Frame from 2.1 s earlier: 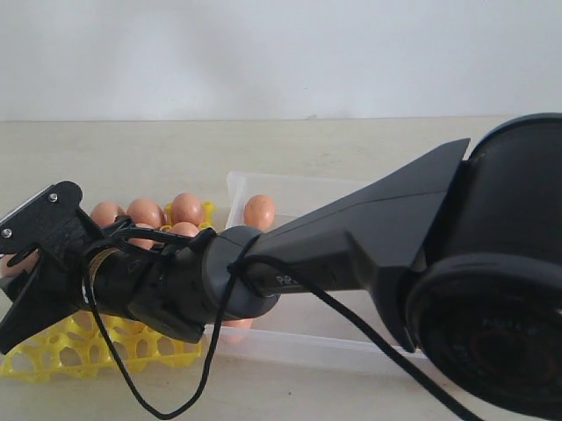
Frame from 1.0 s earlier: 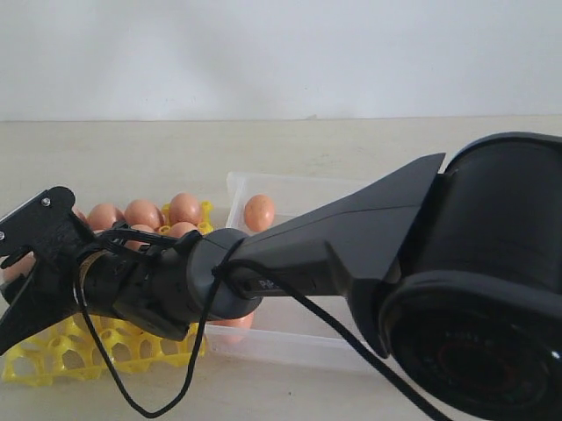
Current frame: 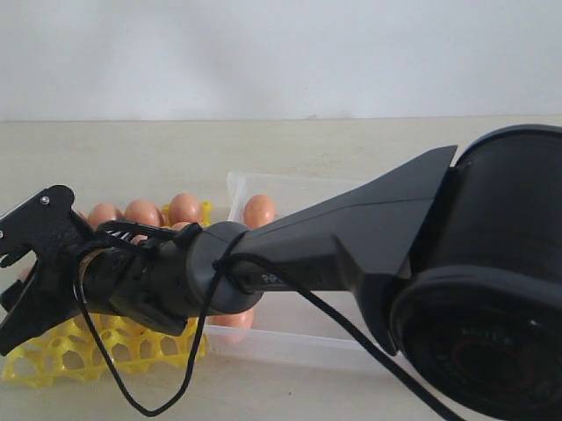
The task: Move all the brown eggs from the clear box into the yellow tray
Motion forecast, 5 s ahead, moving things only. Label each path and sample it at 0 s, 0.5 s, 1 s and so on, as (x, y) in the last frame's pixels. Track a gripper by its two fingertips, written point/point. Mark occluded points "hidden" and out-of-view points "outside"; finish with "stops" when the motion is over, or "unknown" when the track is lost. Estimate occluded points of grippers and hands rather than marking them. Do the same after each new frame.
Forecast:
brown egg: hidden (449, 250) (449, 250) (449, 250) (449, 250) hidden hidden hidden (356, 192) (242, 212) (128, 232)
brown egg: hidden (437, 277) (437, 277) (437, 277) (437, 277) (437, 277) (428, 279) (428, 278) (435, 276) (417, 284) (399, 292)
robot's right gripper: (10, 298)/(58, 259) outside/(38, 209) (96, 187)/(142, 149) (289, 203)/(328, 168) (425, 243)/(453, 200) (432, 265)/(450, 217) (438, 302)/(446, 252) (422, 288)/(433, 251) (349, 191)/(380, 165) (135, 154)/(180, 129) (66, 242)/(110, 213)

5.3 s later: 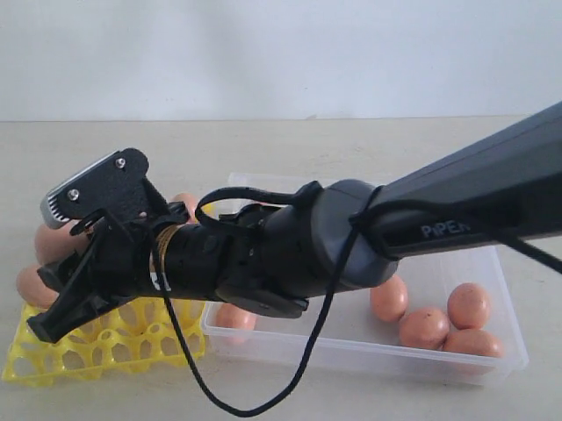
brown egg: (60, 244) (50, 258) (69, 259) (74, 262) (69, 261) (67, 261) (69, 261) (88, 274) (91, 283) stops
brown egg: (388, 297) (373, 299) (335, 306) (287, 320) (288, 322) (301, 323) (313, 324) stops
robot's right gripper: (44, 274)/(86, 243) (35, 289)/(74, 256) (61, 289)/(97, 259) (62, 293)/(98, 262) (54, 291)/(91, 260) (57, 289)/(93, 259) (57, 290)/(94, 259) (54, 290)/(100, 250) (118, 213)/(164, 173) (275, 265)/(310, 219) (406, 293)/(434, 241)

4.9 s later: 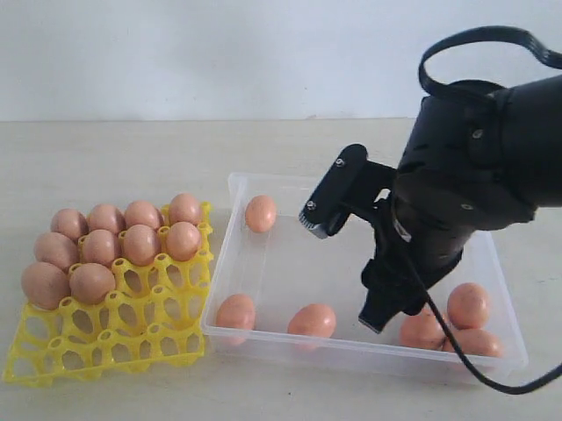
brown egg: (312, 325) (313, 325) (312, 324) (312, 324) (311, 327) (309, 331) (310, 335) stops
brown egg: (424, 329) (424, 329) (424, 329) (424, 330) (421, 333) (397, 309) (347, 244) (298, 179) (220, 173) (129, 214) (124, 232)
brown egg: (468, 306) hidden hidden (468, 307) (469, 311) (471, 317) (471, 321) (471, 326) (471, 329) (465, 328) (464, 328)
brown egg: (472, 349) (472, 349) (472, 349) (472, 349) (474, 354) (476, 361) (476, 366) (475, 371) stops
clear plastic box: (362, 279) (362, 279) (362, 279) (362, 279) (362, 282) (362, 286) (363, 289) (363, 292) stops
robot's right gripper: (390, 291)/(420, 240) (440, 337)/(446, 273) (443, 336)/(435, 270) (438, 347)/(423, 283) (435, 358)/(417, 296) (425, 358)/(408, 298) (423, 354)/(411, 308) (359, 259)/(371, 215) (173, 153)/(214, 125) (105, 233)/(145, 203) (85, 260)/(123, 229)

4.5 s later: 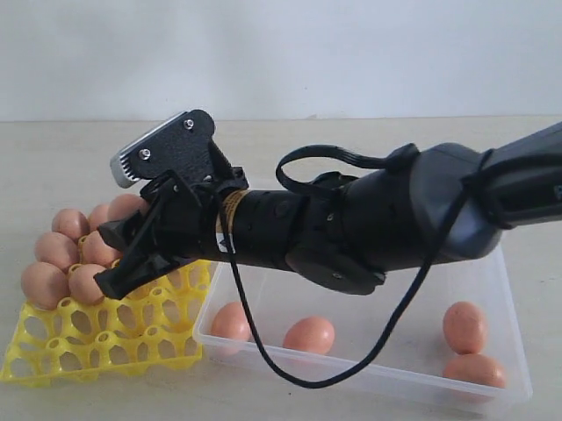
brown egg: (129, 214) (124, 232) (120, 250) (113, 256) (120, 249) (124, 245) (121, 247) (124, 257) (132, 267) (138, 275) (138, 276)
robot's right gripper: (105, 233)/(145, 203) (85, 260)/(123, 229) (95, 278)/(131, 247) (99, 289)/(134, 258) (103, 265)/(135, 233) (108, 268)/(140, 237) (99, 265)/(132, 235) (103, 273)/(137, 244) (110, 278)/(143, 249) (112, 275)/(150, 241) (112, 256)/(151, 222)

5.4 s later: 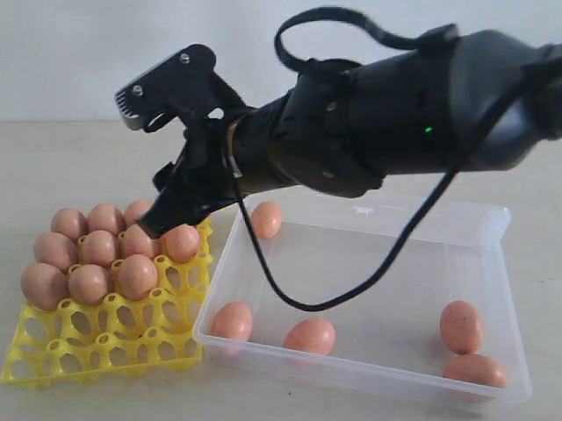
brown egg: (461, 327) (461, 327) (461, 327) (461, 327) (461, 329) (461, 329) (456, 330) (443, 333) (438, 334) (434, 328) (295, 223)
robot's right gripper: (167, 195)/(207, 162) (382, 263)/(418, 227) (413, 279)/(470, 270) (433, 292)/(494, 286) (439, 344)/(499, 337) (427, 322)/(484, 313) (428, 332)/(483, 322) (414, 329)/(466, 318) (410, 334)/(462, 323) (414, 338)/(459, 327) (278, 231)/(318, 212)

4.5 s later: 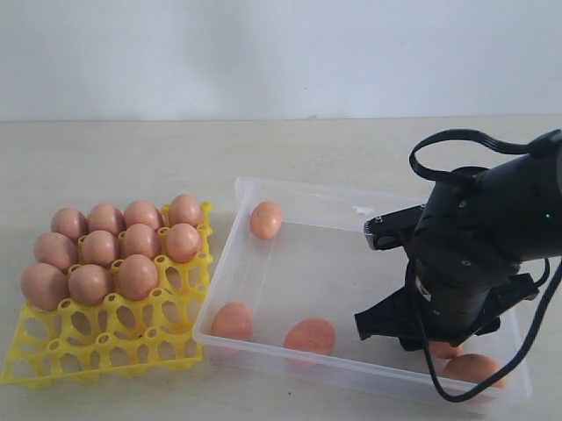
brown egg: (443, 335) (305, 230) (218, 191) (176, 209) (150, 224) (155, 233) (158, 241) (161, 238) (165, 233) (165, 241) (168, 252)
robot's right gripper: (414, 340)/(460, 329) (290, 235)/(329, 217) (187, 213)/(225, 187) (140, 228)/(177, 200) (137, 254)/(174, 227) (141, 270)/(175, 242) (133, 259)/(166, 229) (131, 244)/(165, 218) (142, 247)/(176, 221) (141, 254)/(175, 228) (143, 266)/(176, 240)

